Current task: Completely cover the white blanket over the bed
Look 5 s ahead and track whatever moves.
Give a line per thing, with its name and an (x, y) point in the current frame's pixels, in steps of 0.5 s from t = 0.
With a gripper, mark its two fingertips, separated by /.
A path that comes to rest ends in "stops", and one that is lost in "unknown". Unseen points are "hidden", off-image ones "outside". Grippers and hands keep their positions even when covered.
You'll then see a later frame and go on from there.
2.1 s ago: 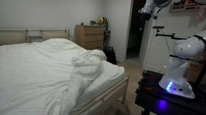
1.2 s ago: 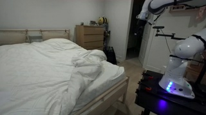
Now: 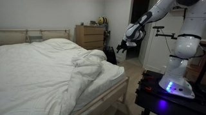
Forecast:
gripper: (122, 53)/(117, 53) (117, 53)/(113, 53) (115, 54)/(111, 54) (113, 58)/(109, 58) (113, 57)/(109, 58) (112, 58)/(107, 58) (107, 57)/(103, 55) (100, 61)/(97, 57) (96, 67)/(93, 65) (96, 69)/(92, 68) (95, 69)/(93, 69)

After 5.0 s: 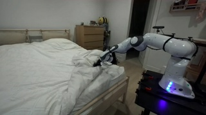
gripper: (95, 69)/(93, 69) (98, 67)/(98, 67) (103, 66)/(102, 66) (105, 65)/(105, 65) (106, 62)/(105, 62) (106, 60)/(106, 59) (106, 58)/(106, 58) (108, 56)/(108, 56) (109, 56)/(109, 56) (111, 56)/(111, 56) (112, 56)/(111, 56)

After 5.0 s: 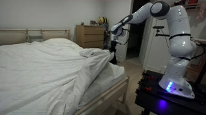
gripper: (112, 56)/(111, 56) (121, 54)/(119, 54) (120, 52)/(117, 53) (115, 53)/(113, 55) (114, 52)/(111, 54) (113, 50)/(109, 52) (109, 49)/(105, 51) (107, 52)/(102, 53) (105, 57)/(100, 57) (104, 59)/(101, 60) (104, 60)/(104, 60)

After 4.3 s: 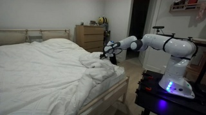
gripper: (104, 59)/(100, 59) (104, 60)/(103, 60) (105, 59)/(105, 59) (108, 59)/(107, 59) (110, 58)/(109, 58) (110, 55)/(110, 55) (109, 53)/(109, 53) (109, 50)/(108, 50) (109, 49)/(109, 49) (110, 49)/(110, 49) (113, 47)/(112, 46)

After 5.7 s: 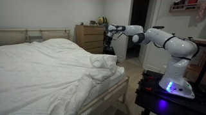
gripper: (108, 47)/(106, 48) (103, 53)/(101, 54) (100, 57)/(99, 58) (103, 59)/(101, 60) (106, 61)/(106, 61) (110, 60)/(110, 60) (113, 57)/(112, 57) (114, 54)/(114, 54) (116, 52)/(116, 52) (116, 50)/(116, 50) (117, 48)/(116, 48)

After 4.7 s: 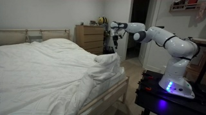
gripper: (116, 49)/(116, 49) (115, 48)/(114, 47) (109, 50)/(108, 50) (105, 54)/(104, 56) (106, 56)/(105, 58) (108, 58)/(107, 59) (109, 59)/(109, 59) (112, 58)/(112, 58) (113, 54)/(113, 54) (113, 52)/(113, 52) (113, 51)/(113, 51)

